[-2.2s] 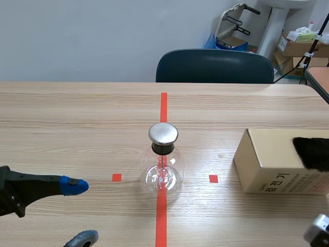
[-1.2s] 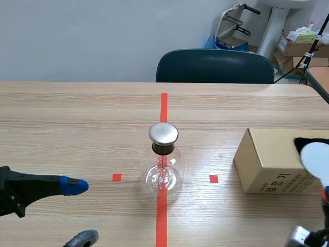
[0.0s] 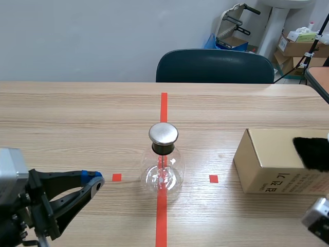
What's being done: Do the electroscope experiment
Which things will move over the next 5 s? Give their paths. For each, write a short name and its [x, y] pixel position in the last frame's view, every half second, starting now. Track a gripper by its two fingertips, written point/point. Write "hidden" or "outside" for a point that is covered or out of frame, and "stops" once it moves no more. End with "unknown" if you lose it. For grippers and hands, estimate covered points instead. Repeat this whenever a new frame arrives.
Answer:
white round paddle: [328, 137] [321, 75] [271, 79] [246, 96] [240, 101] stops
robot's left gripper: [101, 178]/[101, 178] [111, 167]/[111, 167] [108, 158]/[108, 158] [119, 167]/[119, 167] [124, 170]/[124, 170] [134, 177]/[134, 177] stops
robot's right gripper: outside outside [267, 105]/[268, 105] [245, 122]/[245, 121] [236, 125]/[236, 124] [238, 125]/[239, 124] stops

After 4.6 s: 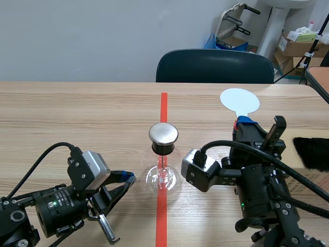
white round paddle: [240, 103] [240, 103] [237, 103] [234, 104] [231, 104] [205, 115] [179, 125] [170, 128] [175, 126] [212, 115] [247, 113]
robot's left gripper: [134, 177]/[134, 177] [134, 177]/[134, 177] [134, 177]/[134, 177] [134, 177]/[134, 177] [134, 177]/[134, 177] [127, 180]/[127, 180] [110, 181]/[110, 181] [110, 182]/[110, 182] [121, 187]/[121, 187] stops
robot's right gripper: [240, 125]/[240, 124] [240, 125]/[240, 124] [240, 125]/[240, 124] [242, 125]/[242, 124] [234, 128]/[234, 127] [213, 136]/[213, 135] [189, 149]/[189, 149] [182, 154]/[182, 153] [183, 153]/[183, 152] [226, 137]/[227, 136] [265, 134]/[265, 133]

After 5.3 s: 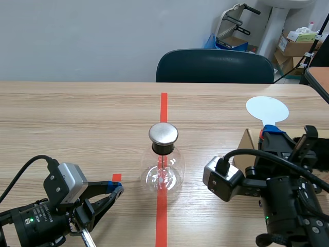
white round paddle: [267, 112] [220, 116] [175, 126] [161, 132] [161, 132] [199, 124] [237, 115] [259, 111] [259, 111] [259, 111] [241, 111]
robot's right gripper: [266, 134]/[267, 133] [221, 138]/[221, 137] [184, 153]/[184, 152] [177, 157]/[177, 156] [178, 157]/[178, 156] [230, 136]/[231, 135] [259, 134]/[259, 133] [259, 134]/[259, 133] [259, 134]/[259, 133] [259, 134]/[259, 133] [253, 134]/[253, 133]

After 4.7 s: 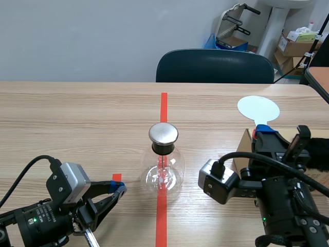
white round paddle: [259, 111] [230, 112] [176, 125] [168, 129] [162, 131] [162, 131] [162, 131] [162, 131] [162, 131] [162, 131] [185, 124]
robot's right gripper: [259, 134]/[259, 133] [233, 136]/[233, 135] [189, 150]/[189, 149] [178, 156]/[178, 156] stops

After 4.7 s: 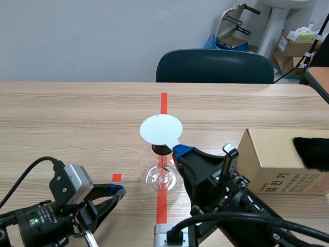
white round paddle: [162, 131] [200, 120] [243, 112] [257, 111] [211, 117] [188, 122] [174, 127] [172, 128] [221, 114] [257, 112] [212, 116]
robot's right gripper: [178, 156]/[178, 156] [192, 149]/[192, 148] [246, 135]/[246, 134] [260, 134]/[260, 134] [219, 139]/[219, 138] [187, 152]/[187, 151] [178, 157]/[178, 156] [179, 157]/[179, 156] [231, 136]/[231, 136] [265, 134]/[265, 134] [217, 139]/[217, 139]

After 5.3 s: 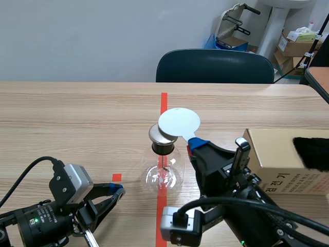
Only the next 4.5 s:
white round paddle: [180, 124] [162, 131] [162, 131] [174, 126] [236, 113] [261, 113] [260, 112] stops
robot's right gripper: [193, 148]/[193, 148] [177, 156]/[177, 156] [177, 156]/[177, 156] [186, 151]/[186, 151] [239, 136]/[239, 136] [260, 136]/[260, 135] stops

